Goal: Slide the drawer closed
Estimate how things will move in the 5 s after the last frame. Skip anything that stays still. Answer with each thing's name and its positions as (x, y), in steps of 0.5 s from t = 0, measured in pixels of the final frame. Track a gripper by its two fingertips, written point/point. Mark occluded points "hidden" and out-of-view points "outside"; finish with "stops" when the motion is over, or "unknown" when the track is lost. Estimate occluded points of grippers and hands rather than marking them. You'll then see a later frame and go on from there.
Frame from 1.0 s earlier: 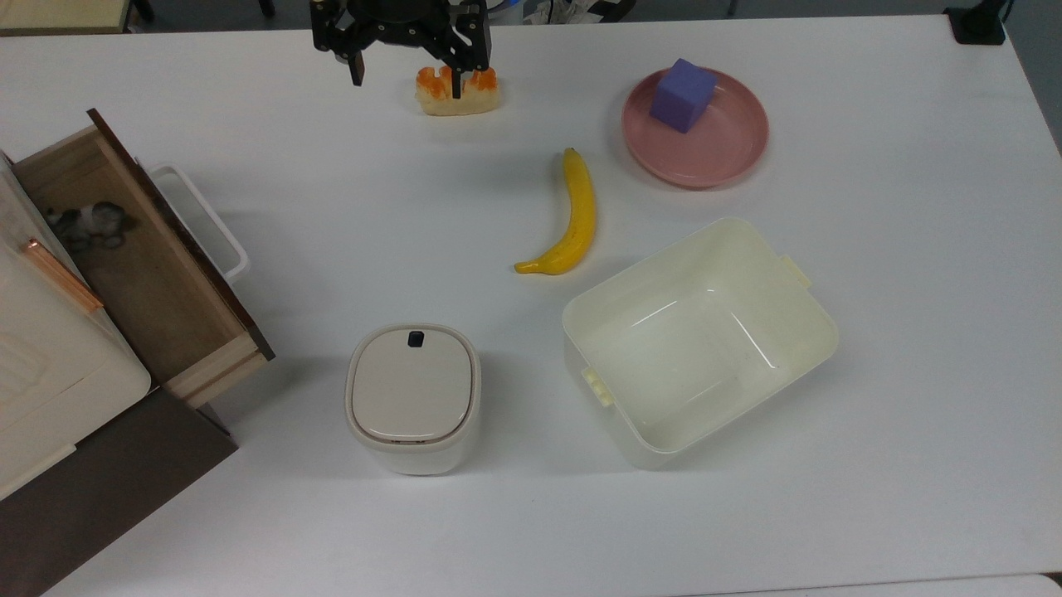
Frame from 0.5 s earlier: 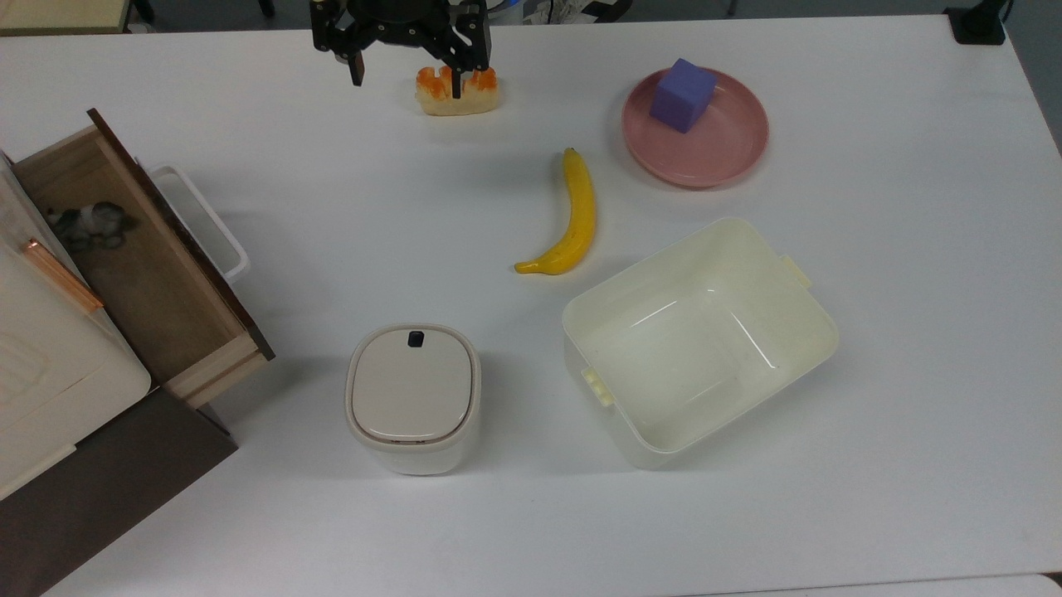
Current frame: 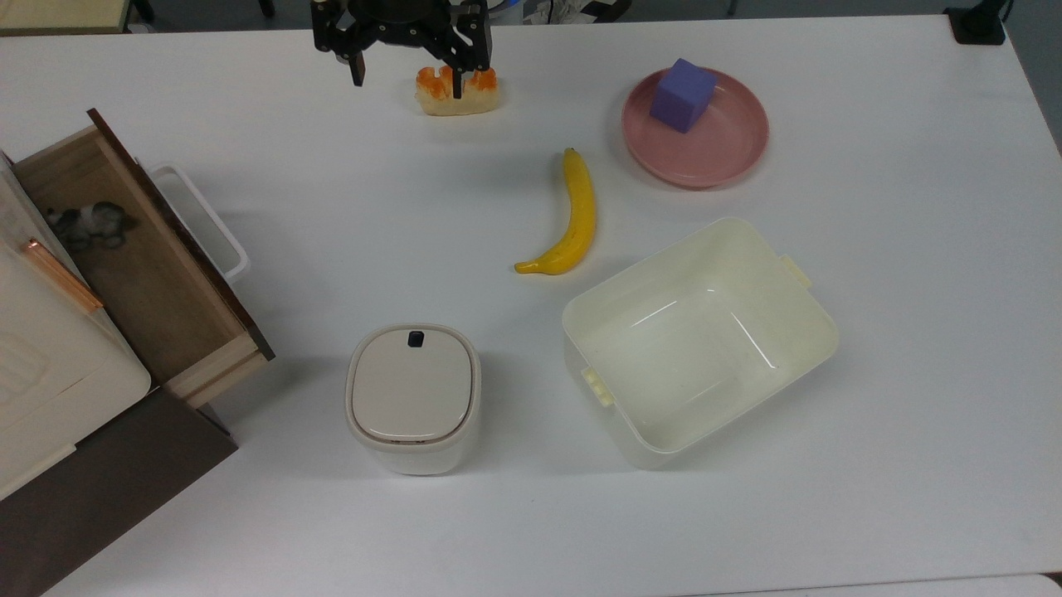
wooden drawer with white handle: (129, 264) (129, 264) (129, 264) (129, 264) (129, 264) (129, 264) (129, 264) (129, 264) (121, 268) (95, 283) (63, 304)
gripper: (364, 79)/(454, 89) (364, 79)/(454, 89) (364, 79)/(454, 89) (374, 86)/(445, 91) (410, 94)/(411, 94) (352, 114)/(353, 115) (290, 167)/(290, 167) (251, 211)/(252, 212) (229, 227)/(229, 227) (199, 239)/(199, 240) (157, 260)/(157, 260)

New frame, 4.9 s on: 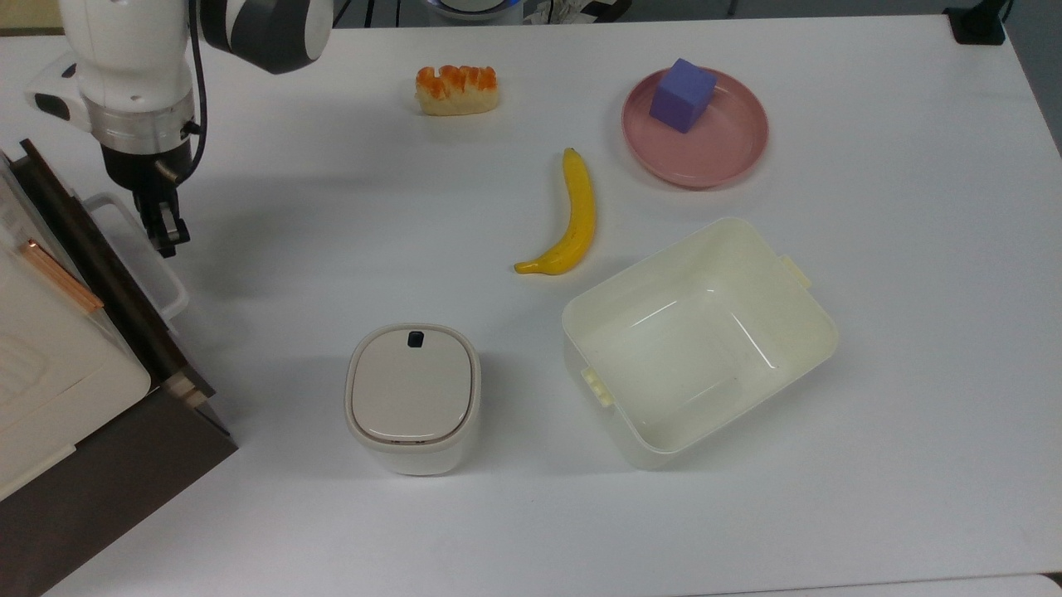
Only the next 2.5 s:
wooden drawer with white handle: (68, 300) (47, 315) stops
gripper: (166, 254)/(167, 255) (139, 274)/(139, 275) (159, 279)/(160, 280) (262, 225)/(264, 226) (322, 189)/(324, 190) (356, 120)/(386, 125)

